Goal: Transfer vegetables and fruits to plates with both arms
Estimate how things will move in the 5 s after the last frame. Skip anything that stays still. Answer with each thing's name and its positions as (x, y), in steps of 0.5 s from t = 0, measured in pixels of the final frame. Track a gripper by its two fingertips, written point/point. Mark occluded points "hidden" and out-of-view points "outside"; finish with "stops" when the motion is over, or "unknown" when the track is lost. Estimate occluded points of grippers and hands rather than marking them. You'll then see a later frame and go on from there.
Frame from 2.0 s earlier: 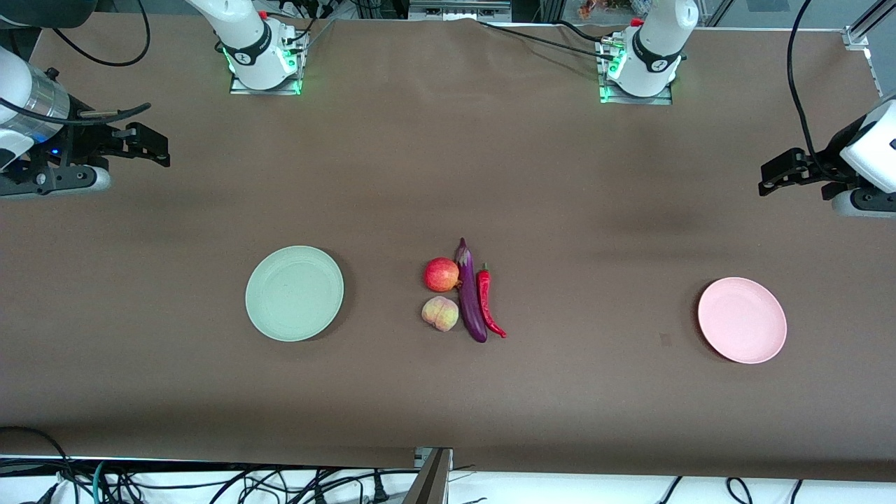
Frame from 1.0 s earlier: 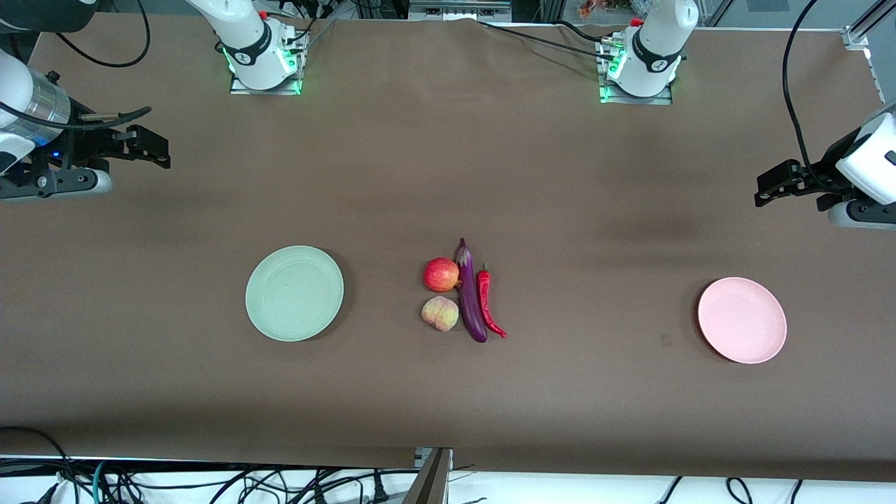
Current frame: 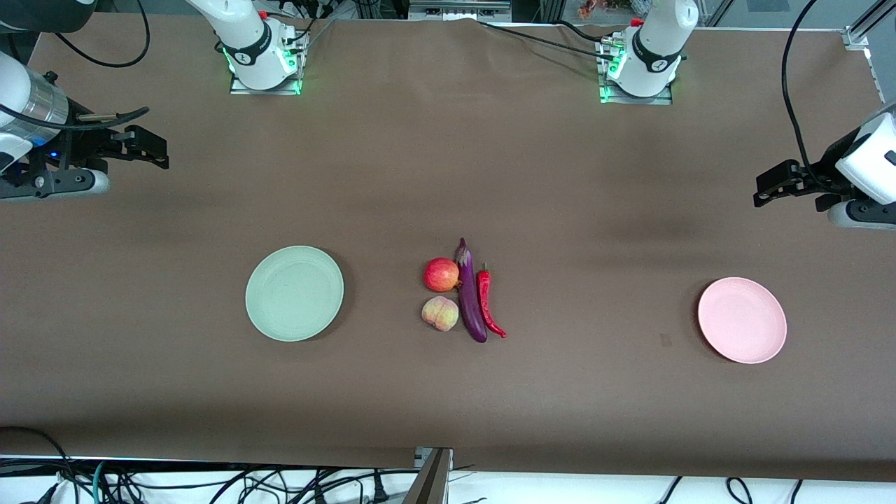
robot's left gripper: (757, 202)/(814, 206) (758, 205)/(815, 208) (747, 205)/(804, 210) (741, 207)/(797, 212) (743, 231)/(794, 233) (723, 223)/(772, 224) (604, 251)/(648, 244) (537, 281)/(574, 269) (500, 307)/(535, 294) (488, 309)/(520, 297) (478, 309)/(511, 297)
robot's right gripper: (110, 169)/(165, 165) (110, 170)/(165, 165) (109, 170)/(165, 165) (109, 170)/(164, 165) (108, 170)/(164, 165) (107, 170)/(162, 165) (106, 170)/(161, 166) (121, 186)/(174, 182) (144, 211)/(192, 207) (203, 250)/(246, 243) (266, 266)/(307, 265)

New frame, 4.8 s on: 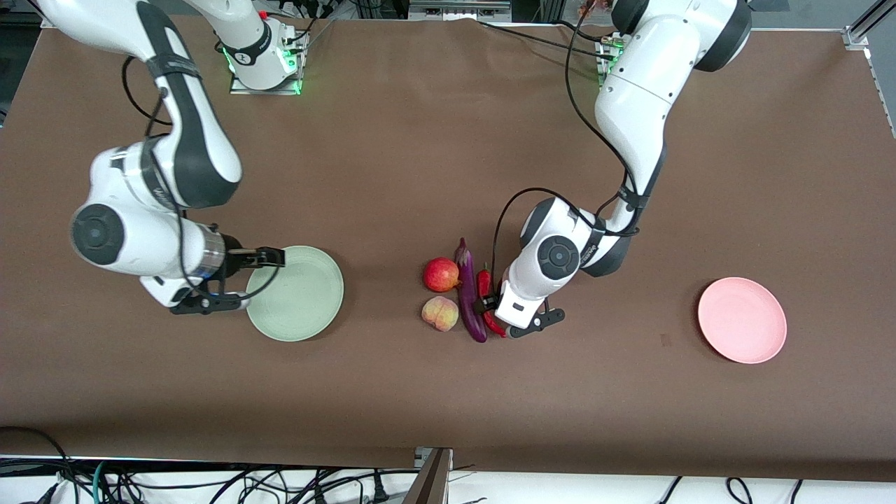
red pomegranate: (441, 274) (440, 276) (438, 277) (438, 279) (437, 280) (437, 280) (437, 280) (422, 281) (352, 294) (289, 304) (274, 300)
red chili pepper: (487, 302) (486, 303) (486, 304) (495, 304) (557, 305) (675, 310) (747, 303) (756, 301) (754, 310) (752, 318) (752, 318)
robot's left gripper: (481, 308)/(514, 296) (478, 308)/(510, 297) (486, 310)/(502, 305) (492, 311)/(502, 308) (545, 315)/(556, 314) (660, 319)/(671, 322) (736, 309)/(747, 313) (743, 305)/(754, 309) (745, 318)/(760, 323) (750, 311)/(788, 324) (739, 297)/(781, 313)
robot's right gripper: (241, 266)/(282, 263) (296, 264)/(336, 265) (348, 267)/(386, 274) (398, 264)/(432, 274) (417, 269)/(449, 280) (423, 268)/(456, 278) (426, 272)/(453, 280) (413, 271)/(442, 280) (338, 282)/(371, 286) (272, 295)/(304, 296) (255, 295)/(287, 296)

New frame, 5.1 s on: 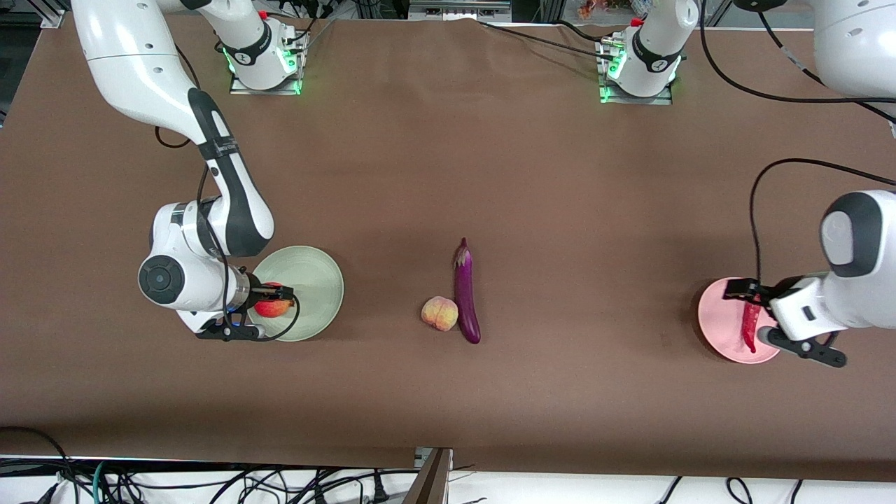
purple eggplant: (466, 293) (466, 293) (466, 293) (466, 293) (466, 293) (467, 293) (491, 305) (560, 318) (661, 319) (732, 322) (734, 325)
robot's left gripper: (727, 295)/(770, 311) (636, 284)/(678, 291) (516, 278)/(556, 276) (459, 266)/(496, 260) (448, 269)/(484, 264) (454, 273)/(480, 269) (463, 276)/(477, 274) (541, 292)/(555, 293) (661, 293)/(674, 297) (735, 294)/(748, 300) (737, 300)/(749, 307)
robot's right gripper: (255, 295)/(286, 296) (254, 293)/(286, 294) (238, 302)/(276, 302) (252, 308)/(291, 306) (291, 309)/(330, 310) (334, 312)/(371, 316) (376, 302)/(411, 310) (398, 299)/(431, 310) (421, 294)/(452, 304) stops

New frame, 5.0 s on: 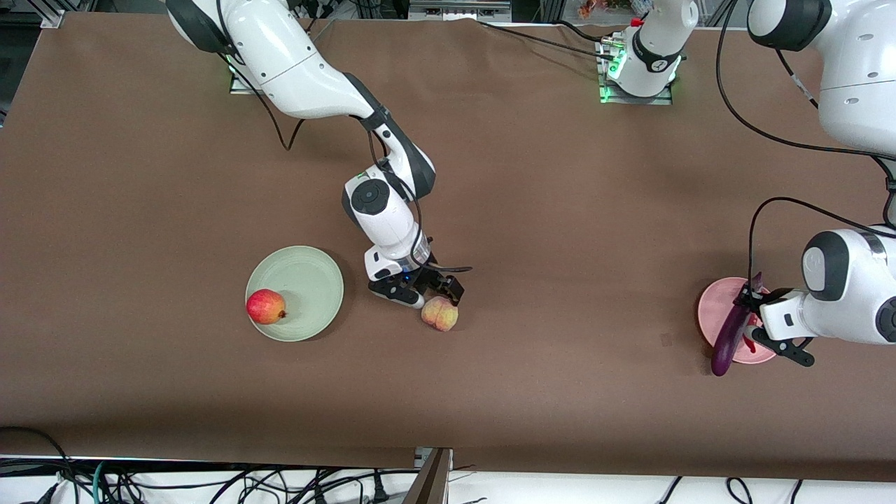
yellow-pink peach: (440, 314) (440, 314) (440, 314) (439, 315) (438, 317) (438, 318) (440, 318) (440, 318) (431, 317) (368, 302) (306, 288)
robot's left gripper: (737, 300)/(749, 306) (736, 299)/(748, 306) (736, 297)/(754, 307) (736, 293)/(765, 310) (733, 288)/(766, 307) (740, 267)/(780, 287) (752, 206)/(808, 218) (734, 170)/(791, 179) (722, 179)/(776, 185) (709, 175)/(763, 180) (723, 174)/(776, 176)
robot's right gripper: (424, 293)/(455, 303) (429, 296)/(455, 304) (434, 299)/(454, 305) (424, 297)/(455, 307) (422, 302)/(453, 311) (418, 311)/(449, 320) (414, 314)/(445, 323) (419, 316)/(450, 324) (423, 321)/(449, 327) (380, 303)/(412, 311) (285, 295)/(318, 296)

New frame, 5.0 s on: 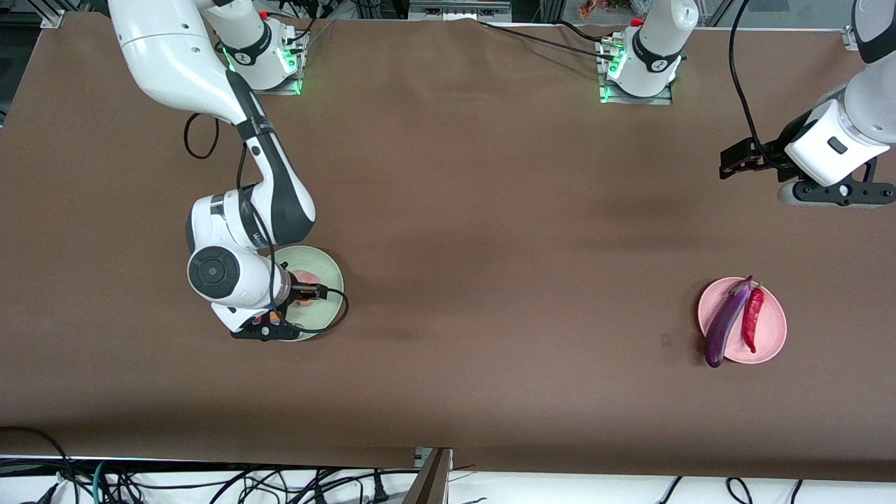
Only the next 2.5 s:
yellow-pink peach: (304, 287) (297, 276) (291, 266) (287, 259) stops
robot's left gripper: (723, 174)/(776, 176) (724, 174)/(778, 176) (752, 183)/(806, 182) (743, 186)/(798, 187) (740, 188)/(796, 189) (747, 196)/(804, 196)
robot's right gripper: (284, 294)/(318, 295) (292, 297)/(325, 298) (236, 300)/(278, 295) (165, 229)/(216, 222) (113, 186)/(173, 179) (116, 180)/(173, 174)

